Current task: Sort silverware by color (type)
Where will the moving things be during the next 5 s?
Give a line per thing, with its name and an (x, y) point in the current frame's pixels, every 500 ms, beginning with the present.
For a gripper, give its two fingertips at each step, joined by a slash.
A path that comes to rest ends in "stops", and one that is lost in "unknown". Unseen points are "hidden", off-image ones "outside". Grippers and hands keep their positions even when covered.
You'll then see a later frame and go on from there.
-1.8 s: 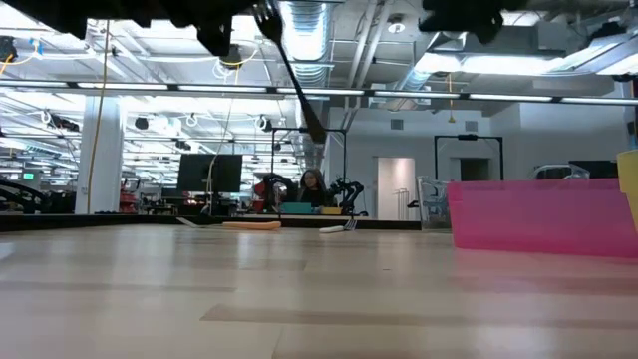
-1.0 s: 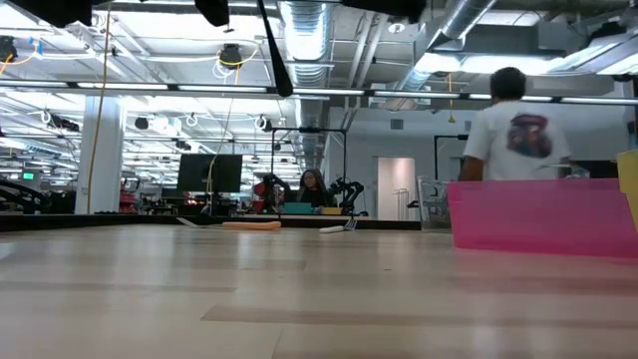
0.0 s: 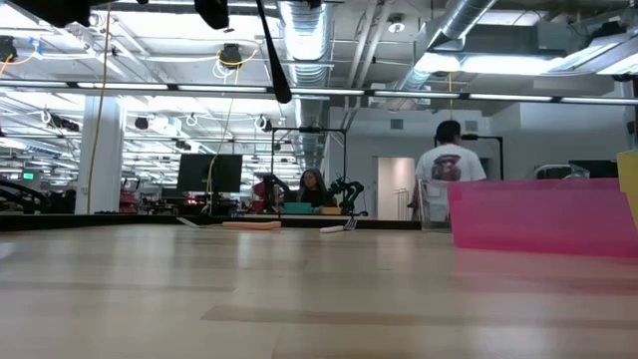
black fork: (268, 29) (269, 32) (310, 24) hidden hidden hidden hidden hidden hidden hidden hidden
robot's left gripper: outside outside outside outside outside (264, 3)/outside (264, 9)/outside (264, 10)/outside (263, 22)/outside (263, 22)/outside (262, 28)/outside

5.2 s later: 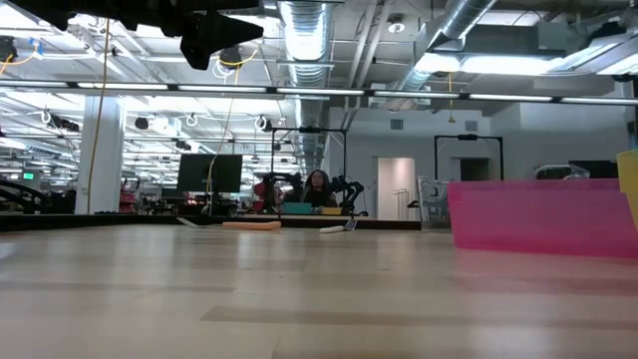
orange-handled fork: (231, 224) (231, 224) (231, 224) (231, 224) (231, 224) (231, 224) (231, 224) (230, 224) (230, 220) (235, 188) (247, 116)
robot's left gripper: (261, 30)/(257, 3) (258, 91)/(263, 74) (250, 114)/(253, 108) (239, 152)/(240, 151) (245, 187)/(244, 186) (244, 216)/(240, 217) (236, 227)/(231, 231) (230, 236)/(229, 236) (229, 230)/(229, 231) (238, 196)/(238, 196) (258, 111)/(259, 110)
robot's right gripper: outside outside outside outside outside/(481, 10) outside/(482, 10) outside/(482, 10) outside/(481, 10) outside/(480, 9) outside/(478, 6) outside/(474, 3)

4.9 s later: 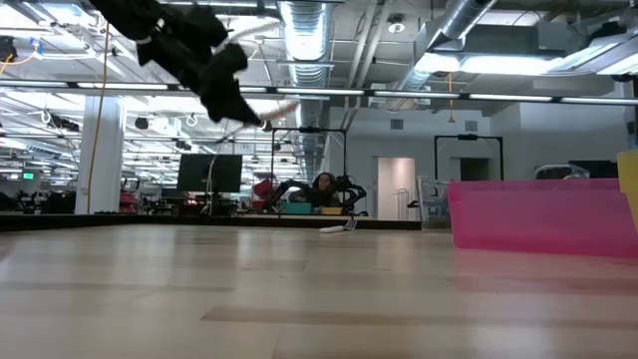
orange-handled fork: (251, 124) (229, 84) (197, 40) (149, 7) (131, 4) (134, 6) (137, 8) (204, 10) (286, 13) (369, 16) (441, 80)
robot's left gripper: (257, 127)/(257, 126) (242, 80)/(242, 79) (219, 24)/(218, 21) outside outside outside outside outside outside outside outside
robot's right gripper: outside/(476, 4) outside/(452, 11) outside outside outside outside outside outside outside (342, 20)/(345, 24) (467, 97)/(471, 95)

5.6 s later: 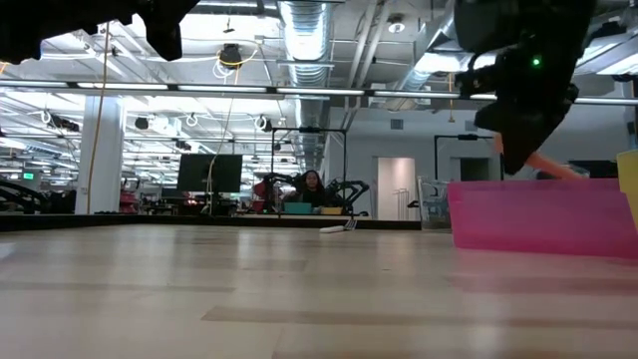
robot's left gripper: outside (216, 4)/outside (225, 97)/(232, 76) (279, 133)/(294, 122) (324, 186)/(342, 185) (324, 212)/(341, 212) (337, 185)/(351, 185) (331, 185)/(343, 181) (328, 184)/(340, 181) (319, 188)/(331, 186) (319, 187)/(329, 180)
robot's right gripper: (508, 170)/(511, 166) (503, 179)/(510, 172) (475, 157)/(486, 152) (462, 72)/(473, 80) (467, 65)/(477, 74) (469, 65)/(479, 74) (469, 65)/(479, 74) (469, 65)/(478, 74) (468, 65)/(478, 74) (442, 63)/(454, 71) (430, 73)/(442, 78)

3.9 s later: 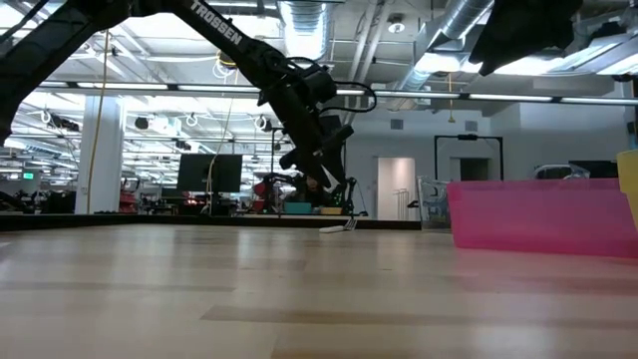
robot's left gripper: (329, 184)/(342, 181) (319, 189)/(331, 187) (319, 196)/(331, 192) (296, 99)/(301, 87) outside outside outside outside outside (258, 70)/(262, 66) (299, 137)/(299, 137)
robot's right gripper: (468, 64)/(478, 74) (443, 62)/(455, 69) (440, 64)/(452, 71) (373, 100)/(384, 103) (338, 164)/(337, 158) (351, 206)/(340, 200) (341, 202)/(332, 195) (343, 202)/(343, 202) (348, 211)/(348, 211) (357, 122)/(357, 122) (403, 8)/(403, 8)

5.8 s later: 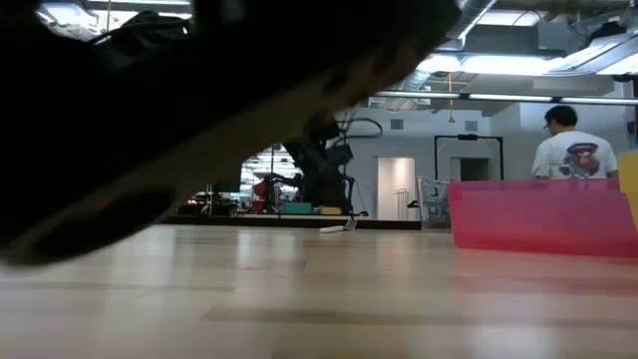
white-handled fork: (339, 227) (339, 227) (339, 227) (339, 227) (335, 228) (330, 228) (330, 228) (330, 228) (330, 228) (330, 228) (331, 212)
robot's left gripper: (349, 207)/(349, 207) (342, 209)/(342, 209) (346, 192)/(346, 192) (358, 225)/(358, 225) (318, 228)/(318, 228) (297, 160)/(297, 160) outside outside outside outside outside
robot's right gripper: outside outside outside outside outside (432, 38)/(432, 38) (355, 104)/(356, 104) (324, 188)/(320, 180) (322, 229)/(323, 218) (326, 232)/(327, 229) (322, 203)/(322, 203)

